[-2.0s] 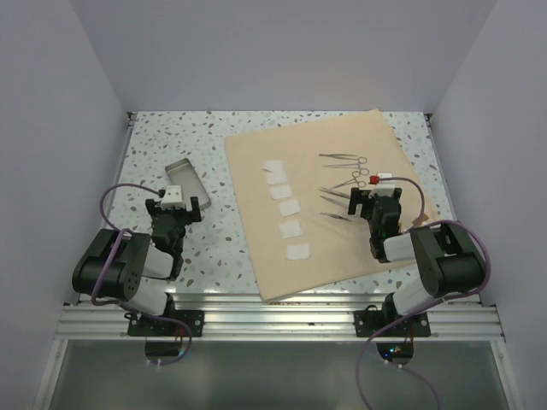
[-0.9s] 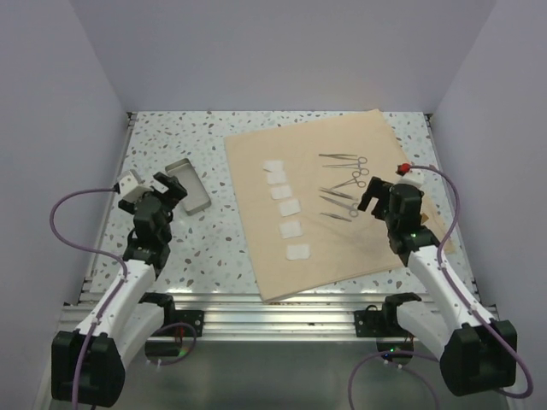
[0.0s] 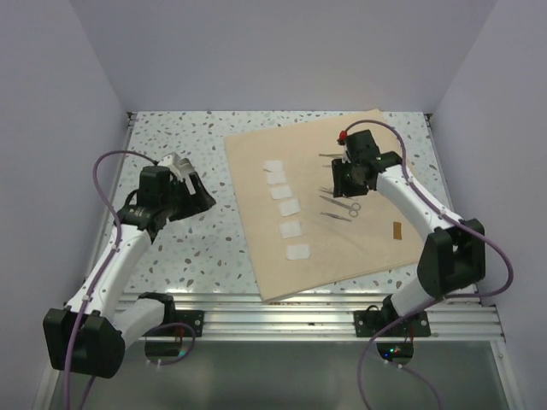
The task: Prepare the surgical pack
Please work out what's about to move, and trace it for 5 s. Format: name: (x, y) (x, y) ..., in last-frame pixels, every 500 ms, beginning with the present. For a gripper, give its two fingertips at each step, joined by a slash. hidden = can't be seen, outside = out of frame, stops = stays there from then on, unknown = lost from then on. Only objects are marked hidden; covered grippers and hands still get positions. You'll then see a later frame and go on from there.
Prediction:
steel tweezers: (335, 192) (335, 192) (335, 192) (335, 193) (330, 192) (316, 177) (276, 191) (257, 198) (248, 196) hidden hidden
robot's left gripper: (192, 209)/(214, 201) (198, 204)/(220, 199) (199, 205)/(220, 201) (200, 205)/(221, 201) (200, 206)/(221, 202) (217, 204)/(237, 201) (238, 204)/(258, 200) (248, 209)/(260, 207) (252, 203)/(252, 203) (195, 186)/(195, 186) (190, 189)/(190, 189)
robot's right gripper: (335, 195)/(346, 194) (335, 200)/(347, 196) (330, 193)/(343, 188) (329, 193)/(337, 189) (330, 190)/(331, 189) (322, 163)/(324, 162) (265, 193)/(267, 194) (258, 192)/(260, 193) (257, 183)/(273, 188) (308, 182)/(327, 183) (315, 191)/(334, 190)

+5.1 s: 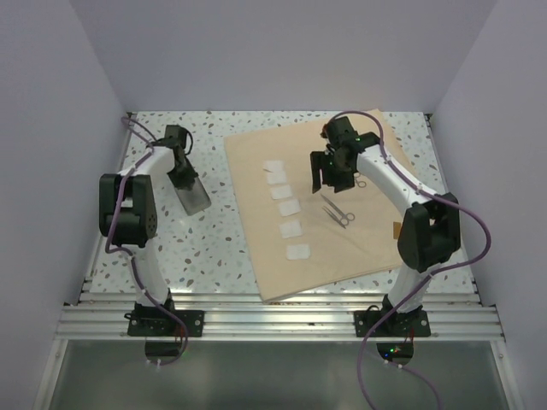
short steel tweezers: (334, 217) (334, 217) (334, 217) (333, 215) (307, 200) (275, 195) (240, 187) hidden (192, 190) (192, 190) hidden
robot's left gripper: (190, 188)/(190, 188) (189, 190)/(200, 185) (196, 193)/(208, 187) (215, 196)/(227, 192) (252, 193)/(267, 190) (263, 198)/(274, 196) (247, 193)/(247, 193) (195, 186)/(195, 186) (194, 189)/(199, 187) (193, 189)/(202, 185) (204, 200)/(213, 196)
robot's right gripper: (315, 191)/(335, 191) (326, 201)/(335, 199) (328, 215)/(338, 213) (333, 214)/(334, 214) (293, 189)/(294, 189) (269, 190)/(269, 190) (280, 176)/(301, 184) (317, 192)/(337, 192) (323, 197)/(344, 196) (329, 204)/(344, 201) (330, 208)/(340, 206)

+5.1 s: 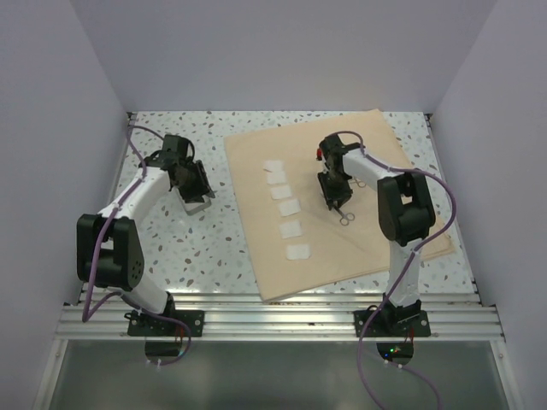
surgical scissors: (339, 211) (338, 208) (314, 201) (278, 193) (213, 179) (184, 183) (189, 191) stops
robot's left gripper: (205, 200)/(214, 196) (215, 202)/(228, 197) (263, 198)/(279, 195) (282, 203)/(282, 203) (214, 186)/(214, 186) (188, 191)/(188, 191) (181, 197)/(189, 192) (190, 194)/(200, 189) (200, 203)/(211, 198) stops
robot's right gripper: (331, 208)/(339, 206) (337, 203)/(337, 203) (309, 189)/(309, 189) (281, 186)/(281, 186) (304, 169)/(324, 172) (316, 174)/(337, 176) (336, 176)/(353, 175) (337, 163)/(349, 171) (331, 153)/(337, 165) (330, 153)/(333, 164) (334, 151)/(337, 161)

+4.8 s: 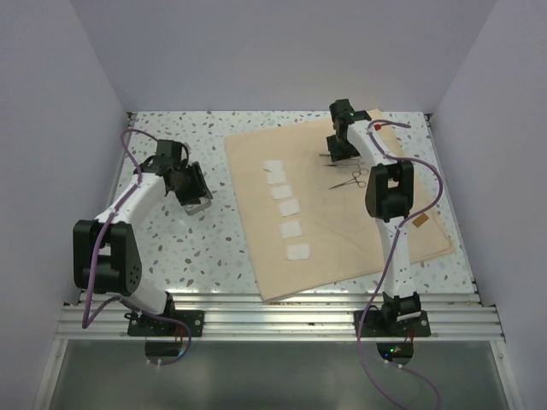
long steel tweezers: (338, 155) (338, 155) (338, 155) (330, 147) (267, 167) (245, 169) (212, 166) (189, 182) stops
robot's left gripper: (201, 201)/(212, 197) (202, 204)/(212, 199) (203, 203)/(213, 199) (210, 199)/(222, 193) (240, 187)/(249, 182) (246, 191)/(254, 186) (234, 183)/(234, 183) (189, 200)/(189, 200) (183, 205)/(194, 197) (190, 197)/(202, 189) (197, 195)/(209, 188)
robot's right gripper: (332, 152)/(335, 161) (335, 152)/(337, 160) (335, 155)/(336, 157) (332, 150)/(332, 150) (269, 165)/(269, 165) (246, 177)/(246, 177) (250, 165)/(267, 171) (330, 151)/(353, 160) (334, 164)/(355, 172) (343, 177)/(352, 186) (344, 181)/(351, 188)

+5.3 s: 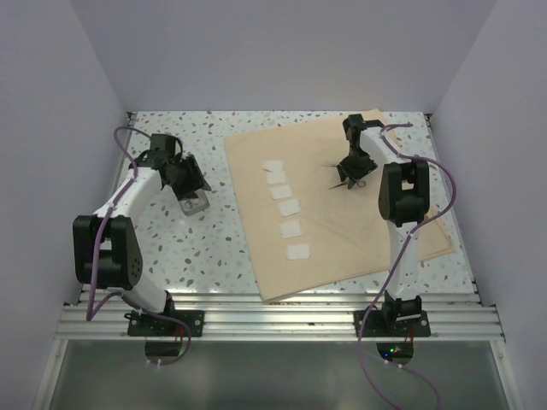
ring-handled forceps: (350, 181) (350, 182) (331, 182) (297, 185) (283, 187) (236, 174) (195, 173) (186, 183) stops
robot's left gripper: (198, 196)/(210, 189) (198, 194)/(210, 187) (210, 188)/(226, 180) (265, 193)/(279, 189) (274, 200)/(283, 197) (262, 195)/(262, 195) (196, 184)/(196, 184) (192, 188)/(192, 188) (189, 191)/(199, 180) (191, 189)/(202, 179) (193, 189)/(204, 179)
robot's right gripper: (344, 181)/(351, 188) (347, 184)/(348, 185) (343, 182)/(344, 183) (293, 192)/(295, 192) (283, 191)/(284, 191) (275, 175)/(292, 183) (310, 162)/(329, 173) (314, 162)/(333, 174) (331, 160)/(346, 173) (340, 153)/(351, 164) (342, 161)/(351, 170)

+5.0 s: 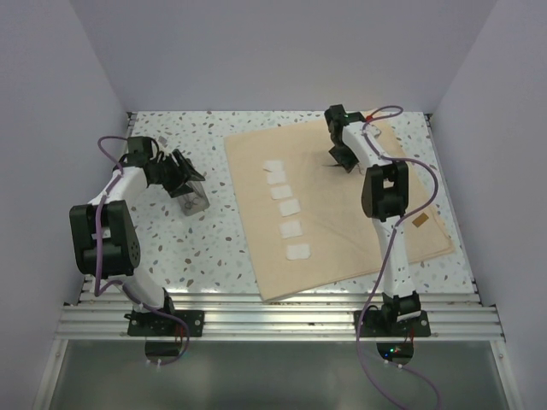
long ring-handled forceps: (350, 166) (347, 164) (347, 163) (349, 165) (351, 168) (350, 169) (347, 172) (340, 183) (338, 194) stops
robot's left gripper: (193, 189)/(204, 179) (193, 189)/(204, 179) (203, 190)/(215, 179) (212, 188)/(224, 179) (216, 191)/(228, 182) (216, 191)/(228, 182) (222, 188)/(234, 179) (266, 198)/(278, 192) (316, 204)/(324, 201) (325, 209)/(331, 207) (332, 210)/(332, 210)
robot's right gripper: (342, 162)/(350, 171) (344, 164)/(347, 167) (340, 167)/(340, 167) (339, 161)/(351, 167) (337, 172)/(346, 176) (342, 175)/(342, 175) (343, 181)/(344, 182) (335, 193)/(336, 193) (332, 205)/(332, 206) stops

